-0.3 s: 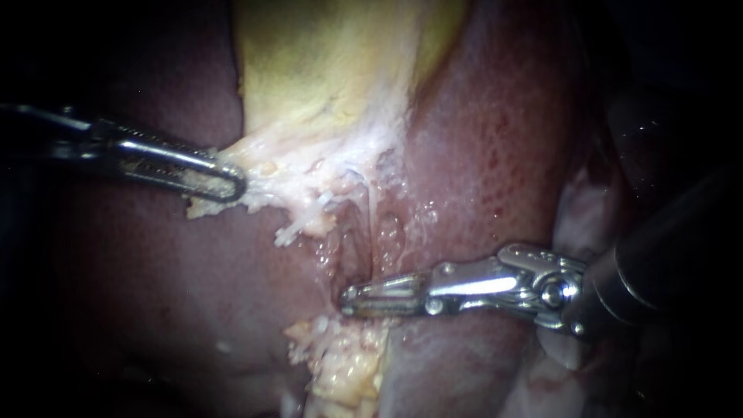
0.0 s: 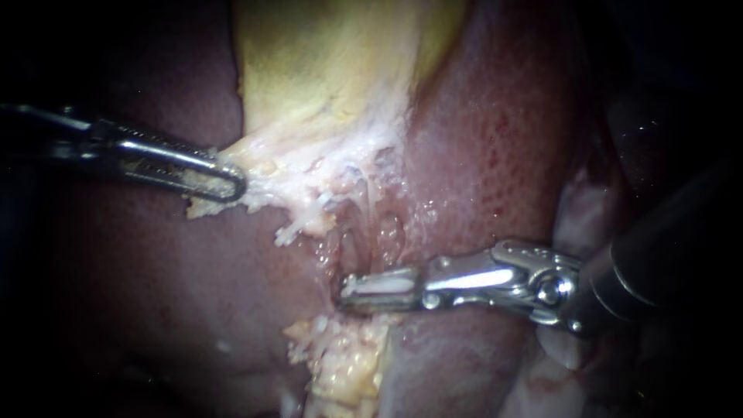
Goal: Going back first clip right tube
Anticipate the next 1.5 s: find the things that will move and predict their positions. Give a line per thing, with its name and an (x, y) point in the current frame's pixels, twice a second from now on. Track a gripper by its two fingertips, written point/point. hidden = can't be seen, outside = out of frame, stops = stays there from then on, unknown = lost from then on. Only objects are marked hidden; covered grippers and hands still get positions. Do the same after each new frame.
right gripper: (344, 281)/(340, 304) (349, 254)/(345, 300) (378, 235)/(374, 295) (435, 212)/(434, 280)

